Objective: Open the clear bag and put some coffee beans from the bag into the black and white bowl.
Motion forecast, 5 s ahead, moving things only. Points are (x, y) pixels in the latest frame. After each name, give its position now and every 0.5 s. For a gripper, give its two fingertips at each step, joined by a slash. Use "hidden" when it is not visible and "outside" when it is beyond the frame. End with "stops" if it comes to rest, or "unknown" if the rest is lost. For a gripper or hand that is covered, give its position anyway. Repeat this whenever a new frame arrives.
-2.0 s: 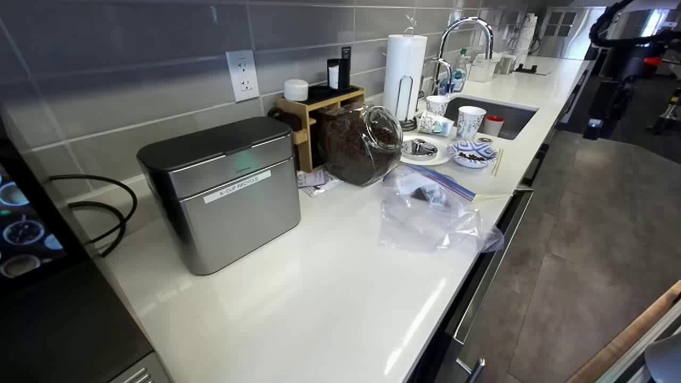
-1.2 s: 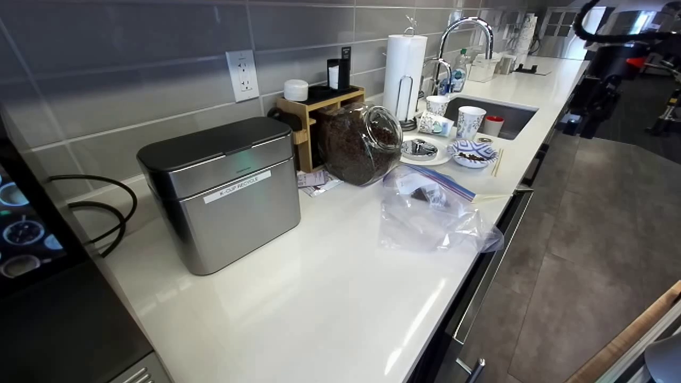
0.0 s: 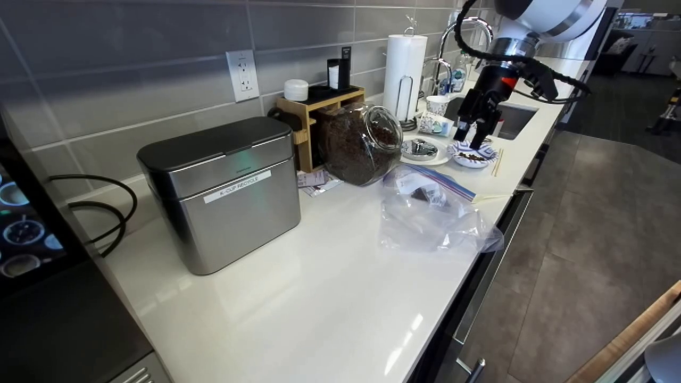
gripper: (472, 149)/(458, 141) (453, 157)/(446, 153) (441, 163)/(441, 163) (437, 168)/(437, 168) (434, 171)/(434, 171) (431, 174)/(431, 174) (433, 174)/(427, 172) (436, 173)/(424, 168) (435, 175)/(424, 172) (432, 178)/(429, 177) (434, 180)/(433, 180)

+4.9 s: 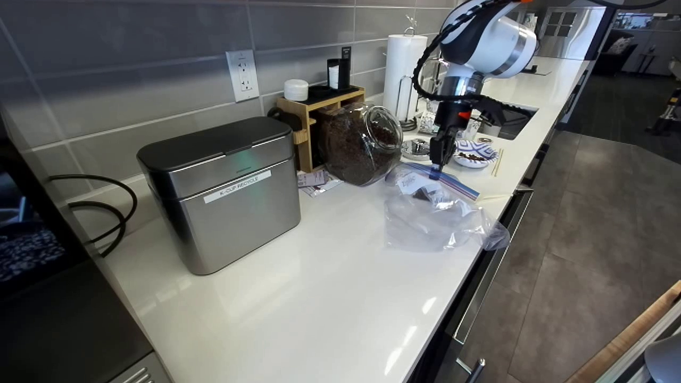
gripper: (433, 180)/(433, 180) (434, 184)/(431, 184) (441, 183)/(432, 185) (442, 182)/(432, 184) (439, 187)/(434, 188) (439, 186)/(434, 188) (435, 188)/(429, 191) (433, 189)/(427, 193) (435, 192)/(429, 196) stops

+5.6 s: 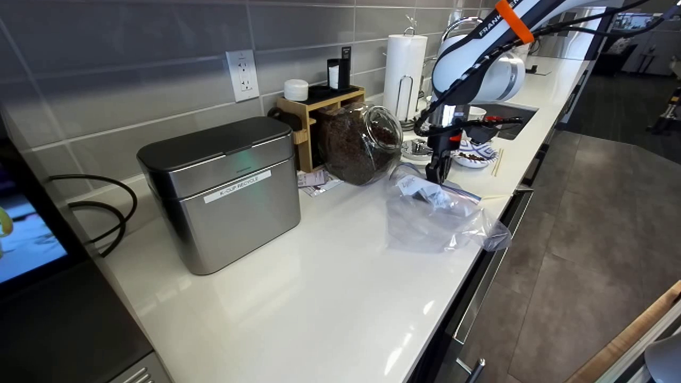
gripper: (434, 196)/(434, 197) (436, 195)/(432, 198) (438, 194)/(429, 199) (435, 197)/(432, 198) (434, 196)/(433, 196) (430, 186)/(429, 186) (439, 161)/(438, 161) (474, 137)/(472, 137) (480, 135)/(479, 135) (481, 141)/(473, 140) (484, 140)/(463, 138)

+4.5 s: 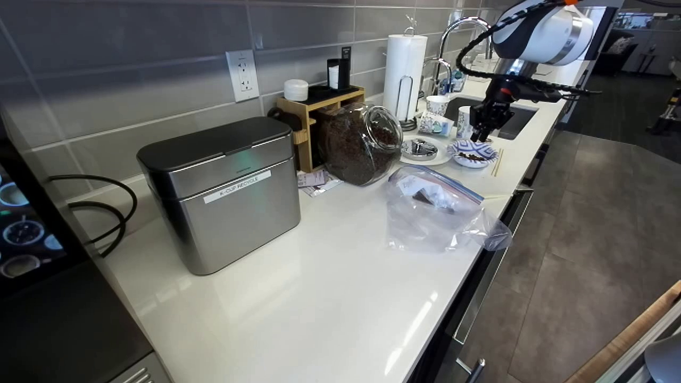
gripper: (480, 141)/(473, 141) (484, 139)/(464, 138) (477, 140)/(449, 133) (467, 151)/(444, 147) (446, 167)/(445, 167) (433, 178)/(433, 177) (430, 187)/(429, 187) (442, 192)/(422, 189) (444, 198)/(424, 195) (443, 198)/(421, 195) (437, 197)/(418, 193)

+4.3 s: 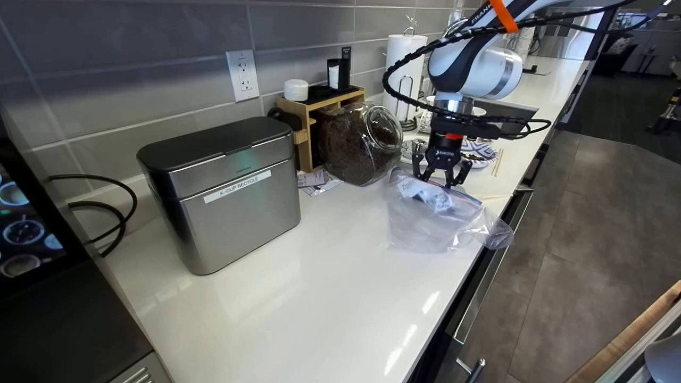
gripper: (444, 199)/(423, 196) (439, 196)/(418, 193) (436, 199)/(417, 195) (428, 200)/(424, 199) (427, 199)/(424, 199) (427, 187)/(424, 186) (440, 154)/(438, 154) (466, 131)/(464, 130) (473, 125)/(471, 124) (472, 130)/(465, 129) (479, 131)/(457, 126)

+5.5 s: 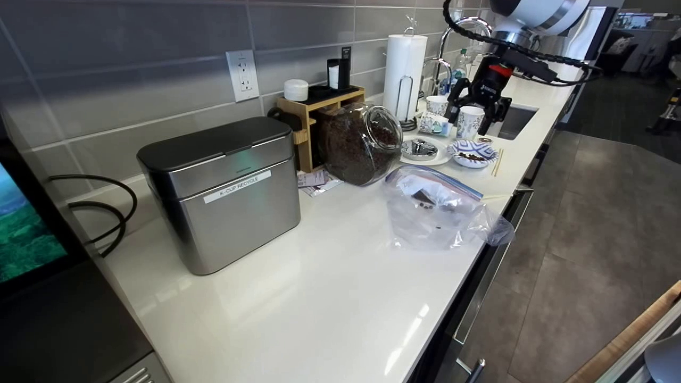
gripper: (479, 135)/(451, 124) (460, 143)/(445, 138) (436, 160)/(435, 160) (432, 178)/(431, 178) (431, 191)/(431, 191) (440, 195)/(420, 189) (445, 196)/(417, 189) (443, 199)/(421, 194) (442, 199)/(423, 196) (438, 200)/(429, 198) (441, 198)/(424, 195)

